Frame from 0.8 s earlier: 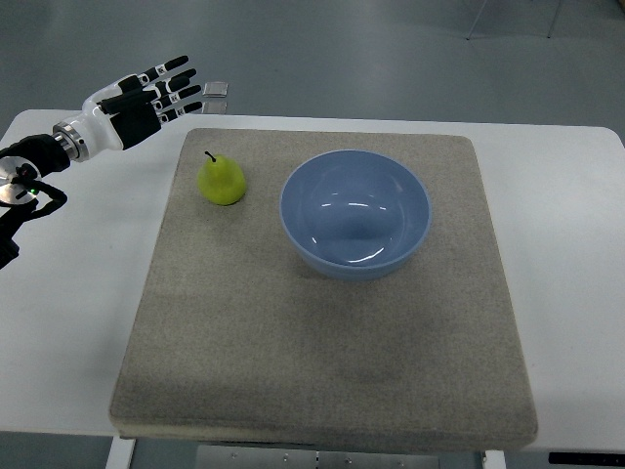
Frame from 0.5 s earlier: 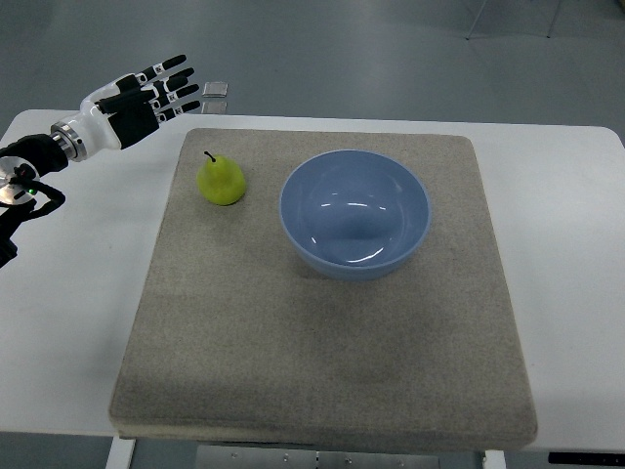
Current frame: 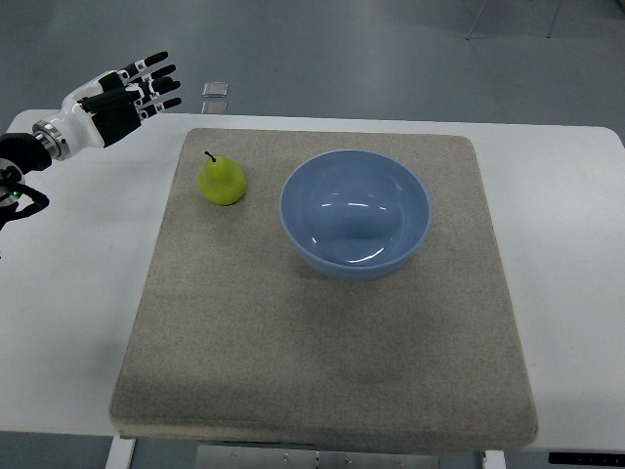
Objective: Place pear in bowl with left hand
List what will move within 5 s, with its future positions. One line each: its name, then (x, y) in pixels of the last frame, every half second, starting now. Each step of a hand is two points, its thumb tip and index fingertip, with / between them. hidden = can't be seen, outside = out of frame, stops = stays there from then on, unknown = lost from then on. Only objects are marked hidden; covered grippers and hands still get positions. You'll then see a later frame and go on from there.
green pear: (222, 181) (222, 181) (222, 181) (222, 181) (221, 181) (220, 184) (219, 180) (228, 145) (303, 182) (351, 205) (354, 214)
white and black robot hand: (171, 81)/(167, 55) (147, 123)/(154, 54) (171, 157)/(200, 94) (194, 188)/(241, 129) (209, 206)/(255, 149) (208, 214)/(250, 164) (212, 206)/(243, 170) (222, 176)/(255, 135) (290, 212)/(333, 175) (334, 234)/(383, 199) (327, 226)/(393, 177)

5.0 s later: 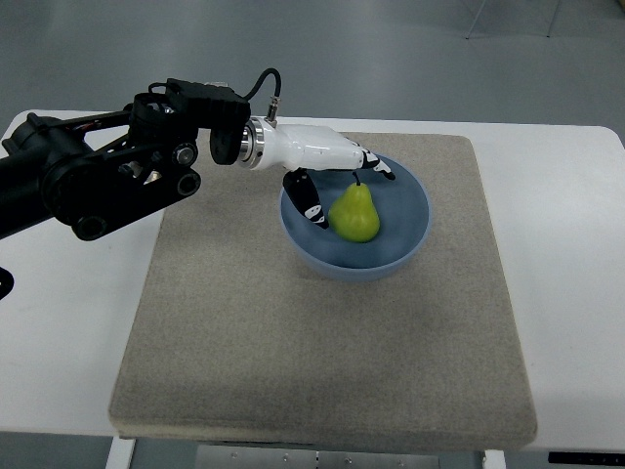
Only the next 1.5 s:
green pear: (355, 214) (344, 240) (349, 237) (353, 234)
white and black robot hand: (327, 227)/(394, 178) (310, 155)/(356, 72) (254, 110)/(273, 47) (211, 75)/(208, 27)

